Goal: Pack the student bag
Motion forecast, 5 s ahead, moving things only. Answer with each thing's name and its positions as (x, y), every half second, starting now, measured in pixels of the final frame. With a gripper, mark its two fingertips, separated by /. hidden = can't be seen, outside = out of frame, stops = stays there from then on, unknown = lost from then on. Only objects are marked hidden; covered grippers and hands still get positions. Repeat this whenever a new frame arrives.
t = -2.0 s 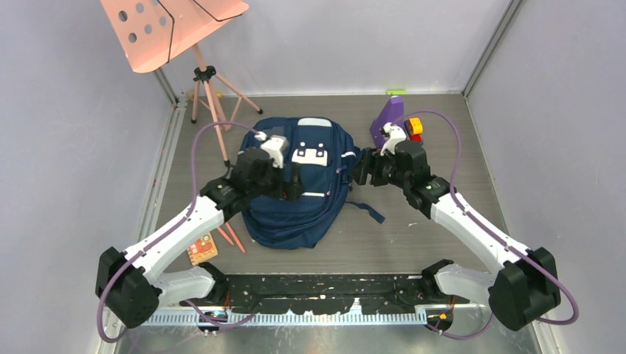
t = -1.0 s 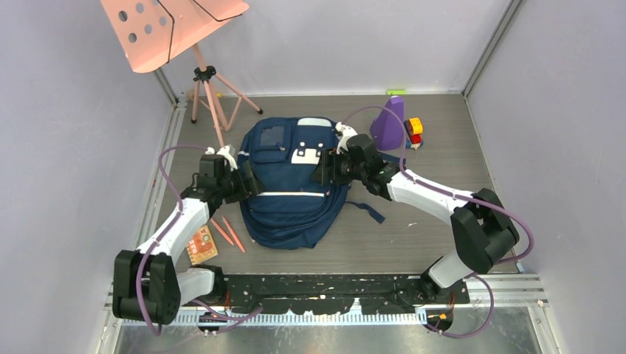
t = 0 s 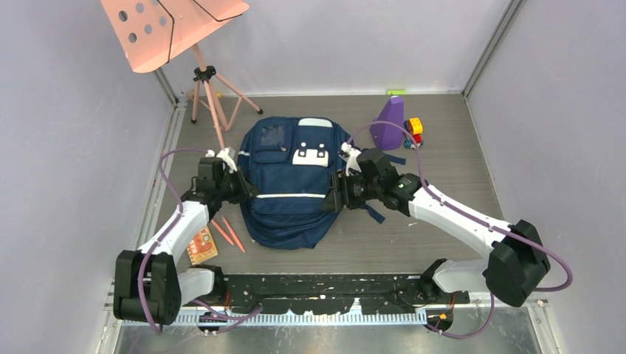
robot's right gripper: (321, 208)/(335, 205) (325, 185)/(342, 182) (316, 183)/(327, 180) (316, 203)/(326, 198) (326, 216)/(335, 209) (326, 215)/(336, 202) (323, 208)/(330, 198) (328, 204)/(328, 204) (321, 221)/(321, 221) (301, 230)/(301, 230) (312, 223)/(312, 223)

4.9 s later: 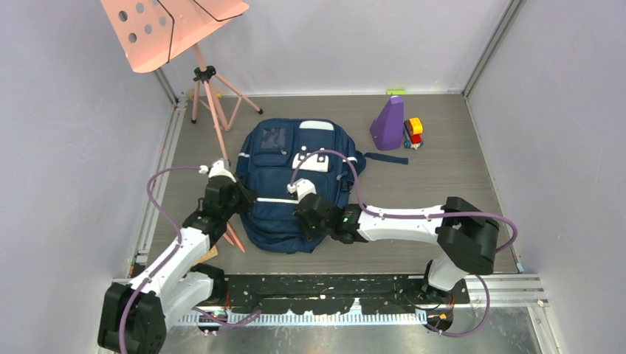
navy blue backpack: (296, 184) (310, 181) (313, 181) stops
robot's left gripper: (255, 195)/(257, 194) (292, 206)/(294, 205) (297, 205)/(300, 204) (292, 205)/(299, 204) (277, 193)/(289, 190) (290, 192)/(291, 191) (291, 190)/(292, 190) (285, 184)/(286, 184) (281, 186)/(296, 187) (257, 196)/(284, 195) (226, 225)/(244, 216)
robot's right gripper: (303, 225)/(303, 225) (340, 212)/(340, 212) (331, 227)/(331, 227) (309, 228)/(309, 228) (309, 224)/(309, 224) (310, 224)/(310, 224) (301, 223)/(301, 222) (288, 217)/(289, 216) (286, 200)/(305, 193) (327, 201)/(347, 190) (336, 200)/(357, 188)

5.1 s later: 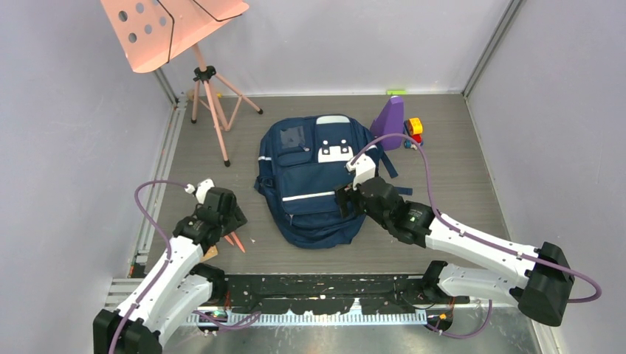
orange pen: (234, 235) (234, 235) (234, 235) (262, 220) (291, 206) (301, 199) (355, 162) (378, 165) (380, 169) (381, 175) (373, 206)
robot's left gripper: (224, 227)/(240, 217) (225, 229)/(234, 224) (230, 228)/(232, 226) (245, 210)/(246, 210) (289, 196)/(290, 195) (296, 191)/(300, 189) (293, 193)/(310, 202) (313, 200)/(324, 216) (313, 193)/(320, 203) (316, 194)/(317, 195) (325, 179)/(326, 180)
robot's right gripper: (336, 199)/(358, 187) (337, 198)/(359, 187) (338, 197)/(361, 187) (335, 198)/(356, 191) (295, 214)/(309, 206) (295, 208)/(296, 207) (349, 174)/(352, 174) (373, 177)/(376, 177) (373, 179)/(376, 180) (373, 184)/(376, 184) (364, 217)/(366, 217)

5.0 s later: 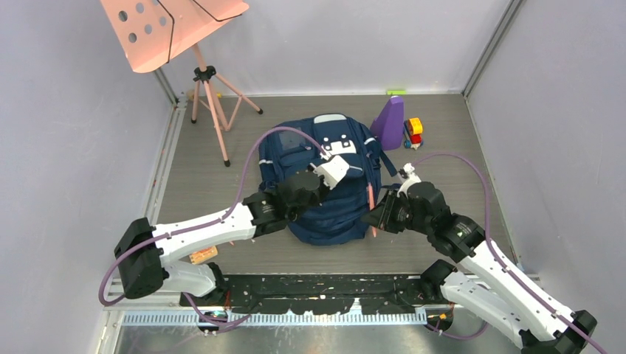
orange pen: (372, 209) (356, 204) (340, 190) (332, 185) (332, 187) hidden hidden hidden hidden hidden hidden
orange pen: (221, 230) (221, 230) (221, 230) (221, 230) (221, 230) (221, 230) (221, 230) (223, 229) (232, 224) (266, 210) (298, 206)
robot's left gripper: (326, 178)/(327, 178) (337, 184)/(337, 185) (338, 184)/(338, 184) (339, 182)/(340, 182) (332, 184)/(343, 191) (264, 185)/(291, 185) (215, 231)/(236, 217) (218, 233)/(226, 227) (229, 226)/(230, 225) (261, 204)/(262, 204) (298, 210)/(299, 211)
robot's right gripper: (363, 219)/(365, 219) (347, 208)/(349, 210) (336, 178)/(341, 183) (338, 177)/(349, 185) (364, 187)/(377, 194) (387, 198)/(403, 202) (378, 194)/(396, 198) (378, 194)/(396, 198) (378, 194)/(396, 197) (355, 193)/(372, 194) (305, 195)/(317, 196)

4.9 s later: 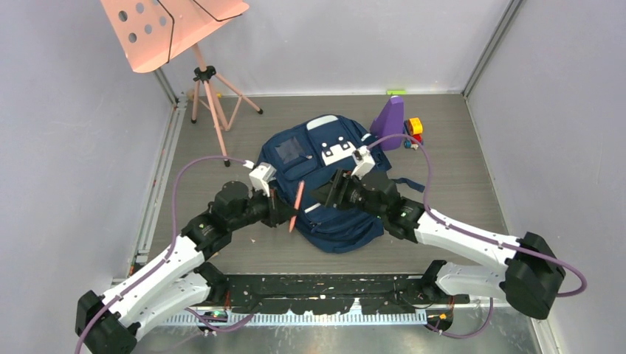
orange pen: (296, 206) (308, 207) (334, 197) (377, 197) (408, 201) (396, 208) (380, 214) (365, 203) (350, 191) (349, 180) hidden
robot's left gripper: (295, 209)/(296, 210) (306, 210)/(307, 211) (301, 192)/(319, 203) (326, 194)/(345, 215) (329, 192)/(347, 214) (320, 183)/(340, 203) (329, 189)/(329, 190) (325, 181)/(326, 182) (329, 186)/(330, 186) stops
robot's right gripper: (310, 193)/(322, 194) (303, 195)/(304, 195) (331, 182)/(333, 182) (392, 168)/(395, 169) (407, 187)/(410, 188) (397, 195)/(399, 196) (381, 200)/(383, 201) (354, 204)/(356, 205) (343, 183)/(344, 184) (350, 171)/(351, 172) (343, 168)/(350, 175)

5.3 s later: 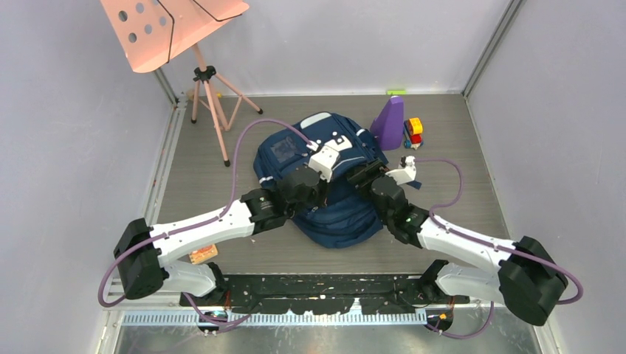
small orange notebook: (202, 247) (202, 247) (202, 247) (202, 247) (202, 247) (211, 240) (224, 234) (233, 233) (234, 233) (239, 233) (251, 233)
robot's left gripper: (331, 184)/(332, 184) (323, 184)/(333, 189) (273, 177)/(301, 182) (223, 218)/(251, 208) (197, 228)/(220, 209) (177, 247)/(191, 220) (199, 232)/(210, 211) (227, 229)/(245, 212) (212, 227)/(235, 209) (229, 232)/(246, 219) (234, 236)/(251, 225)
robot's right gripper: (349, 165)/(361, 177) (376, 172)/(388, 183) (402, 182)/(422, 194) (390, 187)/(415, 194) (386, 187)/(411, 194) (382, 187)/(408, 193) (381, 188)/(407, 193) (365, 190)/(388, 192) (318, 201)/(338, 196) (305, 207)/(324, 201) (306, 206)/(324, 201)

